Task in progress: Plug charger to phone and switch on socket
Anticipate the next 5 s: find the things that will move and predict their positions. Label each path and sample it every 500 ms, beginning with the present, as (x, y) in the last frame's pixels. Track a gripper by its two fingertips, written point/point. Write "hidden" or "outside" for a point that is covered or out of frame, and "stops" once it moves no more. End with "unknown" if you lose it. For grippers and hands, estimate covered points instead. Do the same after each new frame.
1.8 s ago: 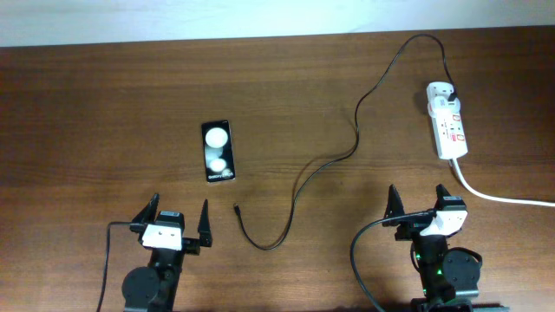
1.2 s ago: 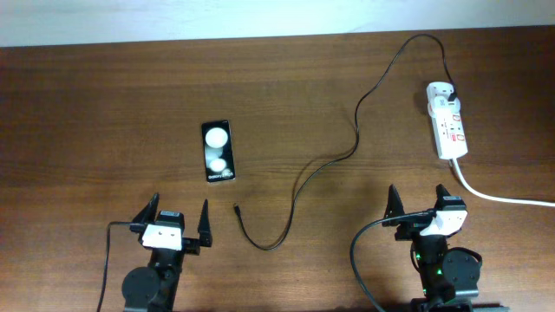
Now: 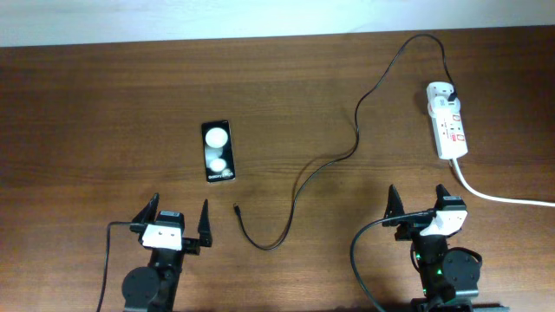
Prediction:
robot's left gripper: (158, 195)/(205, 200) (158, 195)/(205, 200) (158, 195)/(205, 200) (158, 195)/(205, 200) (158, 195)/(205, 200) (152, 192)/(203, 203) (132, 150)/(191, 166) (173, 115)/(218, 123) (186, 122)/(227, 128) (191, 129)/(231, 133) (192, 128)/(231, 132)

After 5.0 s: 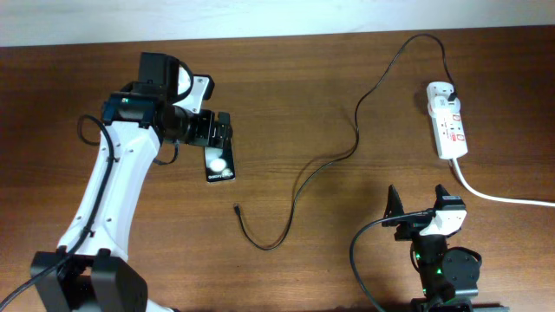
black Galaxy phone: (218, 151) (218, 151) (218, 151) (218, 151) (218, 151) (218, 151) (218, 151) (220, 155) (222, 159) (224, 163) (228, 165)
robot's left gripper: (192, 128)/(231, 132) (192, 127)/(231, 131) (206, 132)/(243, 136) (205, 143)/(241, 140) (201, 153)/(237, 146) (203, 152)/(238, 145) (200, 151)/(236, 144) (199, 151)/(232, 146) (208, 159)/(245, 155) (218, 159)/(249, 158) (220, 158)/(256, 159)

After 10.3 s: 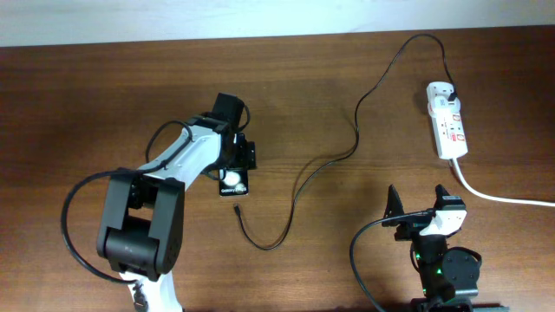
black Galaxy phone: (232, 166) (230, 167) (228, 167) (244, 144) (246, 142) stops
robot's left gripper: (217, 166)/(250, 163) (221, 170)/(250, 167) (217, 170)/(244, 166) (235, 149)/(254, 145) (238, 147)/(256, 143) stops
robot's right gripper: (393, 187)/(437, 186) (393, 187)/(437, 186) (393, 187)/(437, 186) (393, 187)/(437, 186) (397, 185)/(442, 187) (379, 192)/(419, 187) (379, 148)/(420, 149) (294, 157)/(320, 160) (243, 162)/(264, 162) (245, 159)/(252, 159) (250, 159)/(250, 159)

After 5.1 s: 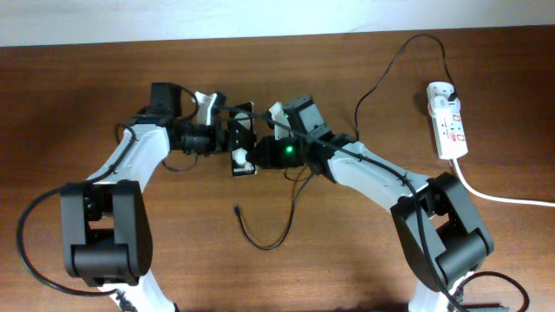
black Galaxy phone: (243, 139) (234, 123) (232, 121) (233, 132) (239, 150) (243, 161) (240, 162) (232, 154) (221, 142) (211, 144) (203, 146)
robot's left gripper: (237, 143)/(257, 138) (244, 117)/(244, 120) (244, 119)/(244, 120) (246, 121)/(246, 121) (251, 157)/(251, 157) (246, 160)/(248, 160) (245, 160)/(247, 160) (241, 162)/(242, 162) (221, 132)/(222, 132) (210, 143)/(210, 143) (210, 143)/(210, 143)
robot's right gripper: (249, 157)/(249, 157) (241, 143)/(241, 143) (241, 142)/(241, 142) (249, 137)/(257, 136) (283, 173)/(304, 172) (281, 176)/(305, 173) (281, 176)/(305, 172) (278, 176)/(308, 172) (267, 183)/(291, 171) (234, 213)/(264, 194) (237, 212)/(259, 199)

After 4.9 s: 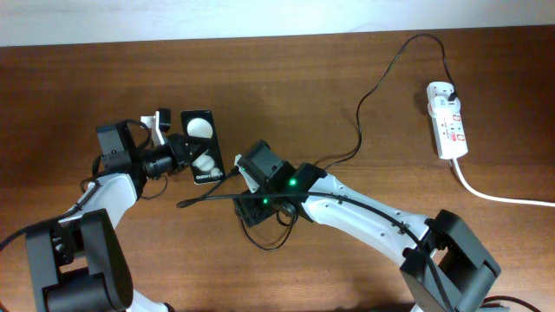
robot's right gripper: (237, 212)/(259, 199) (236, 208)/(255, 198) (222, 213)/(240, 202) (237, 226)/(250, 217) (234, 227)/(250, 216) (235, 226)/(246, 219) (235, 226)/(245, 220) (240, 221)/(242, 220) (244, 222)/(244, 222) (260, 231)/(260, 231) (251, 240)/(251, 240)

